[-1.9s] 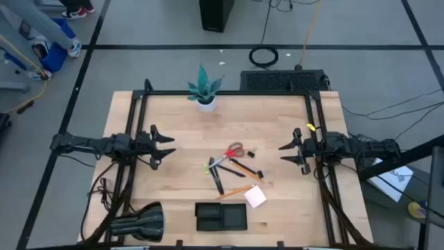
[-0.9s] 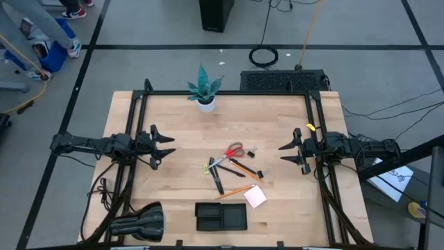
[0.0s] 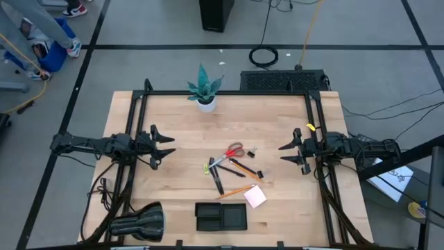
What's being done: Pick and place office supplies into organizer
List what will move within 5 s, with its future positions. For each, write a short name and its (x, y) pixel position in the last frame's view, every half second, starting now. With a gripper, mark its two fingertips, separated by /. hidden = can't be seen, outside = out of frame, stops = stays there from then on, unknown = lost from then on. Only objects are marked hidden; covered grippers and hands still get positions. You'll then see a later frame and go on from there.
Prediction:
robot's left gripper: (176, 140)/(176, 149) (176, 140)/(176, 149) (175, 138)/(175, 146) (174, 138)/(172, 144) (170, 126)/(171, 132) (171, 127)/(174, 132) (173, 130)/(175, 135) (173, 130)/(175, 135) (173, 132)/(176, 136) stops
robot's right gripper: (281, 157)/(279, 150) (281, 156)/(279, 149) (284, 148)/(282, 141) (275, 147)/(275, 142) (264, 156)/(265, 149) (253, 174)/(252, 166) (258, 178)/(256, 170) (263, 175)/(262, 168) (264, 177)/(262, 170) (262, 179)/(259, 168) (261, 179)/(258, 169)

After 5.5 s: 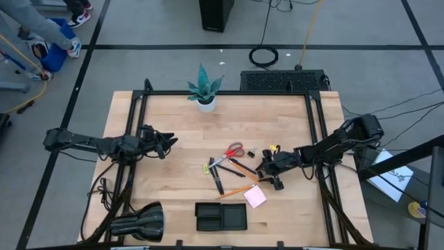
black binder clip: (260, 174) (260, 174) (260, 174) (257, 174) (255, 181) (251, 192) (243, 203) (227, 217) (215, 221) (211, 224) (211, 225)
robot's right gripper: (258, 180)/(256, 170) (259, 179)/(257, 171) (258, 178)/(256, 172) (254, 178)/(252, 171) (253, 186)/(250, 179) (254, 193)/(250, 186) (242, 209)/(239, 200) (224, 226)/(221, 217) (207, 227)/(205, 218) (202, 230)/(202, 221) (205, 234)/(205, 224)

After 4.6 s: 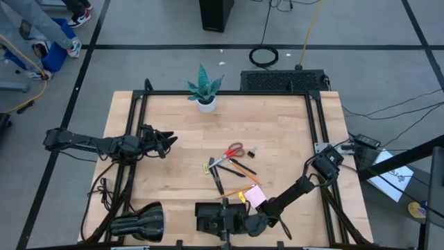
robot's right gripper: (203, 231)/(203, 222) (205, 234)/(205, 225) (204, 230)/(205, 222) (205, 232)/(205, 222) (203, 233)/(202, 222) (212, 224)/(213, 213) (239, 208)/(240, 198) (259, 217)/(258, 208) (259, 223)/(258, 214) (266, 221)/(265, 213) (270, 212)/(269, 206)

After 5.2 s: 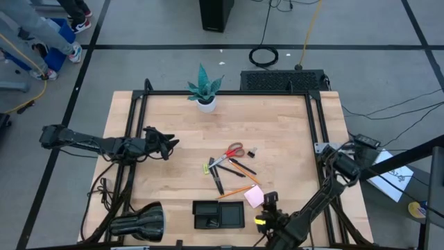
pink sticky note pad: (255, 197) (255, 197) (255, 196) (254, 195) (253, 193) (251, 191) (247, 195) (241, 212) (237, 223) (237, 221) (235, 218)
robot's right gripper: (263, 210)/(262, 204) (262, 205)/(261, 199) (262, 203)/(261, 198) (260, 200)/(259, 195) (256, 197)/(256, 197) (256, 193)/(256, 193) (253, 195)/(253, 195) (248, 214)/(248, 214) (243, 220)/(243, 220) (242, 221)/(242, 221) (240, 215)/(240, 215)

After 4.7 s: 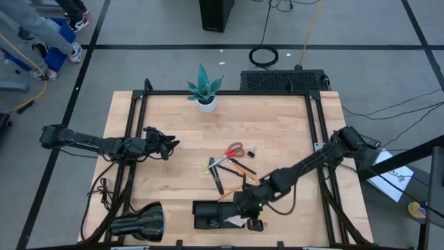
robot's right gripper: (241, 218)/(241, 218) (238, 214)/(238, 214) (238, 216)/(238, 216) (234, 221)/(232, 216) (237, 213)/(234, 205) (244, 181)/(244, 173) (253, 188)/(254, 180) (265, 184)/(266, 177) (259, 178)/(260, 172) (259, 178)/(263, 171) (253, 183)/(257, 176)

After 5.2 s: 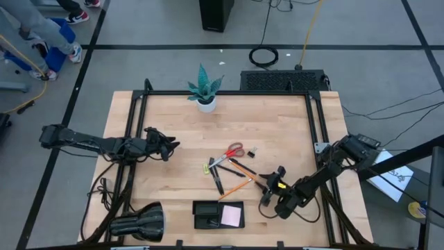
orange pencil: (246, 173) (246, 173) (246, 172) (244, 172) (242, 172) (237, 165) (227, 154) (219, 145) stops
robot's left gripper: (176, 139)/(180, 143) (176, 138)/(180, 143) (176, 138)/(180, 142) (176, 138)/(180, 142) (177, 137)/(181, 141) (180, 138)/(180, 143) (175, 131)/(174, 136) (187, 133)/(187, 138) (207, 137)/(209, 143) (211, 139)/(213, 145) (212, 142)/(212, 143)
robot's right gripper: (255, 181)/(258, 175) (254, 180)/(258, 175) (256, 178)/(257, 177) (254, 179)/(255, 179) (253, 177)/(253, 177) (247, 172)/(248, 172) (236, 161)/(237, 160) (231, 153)/(231, 153) stops

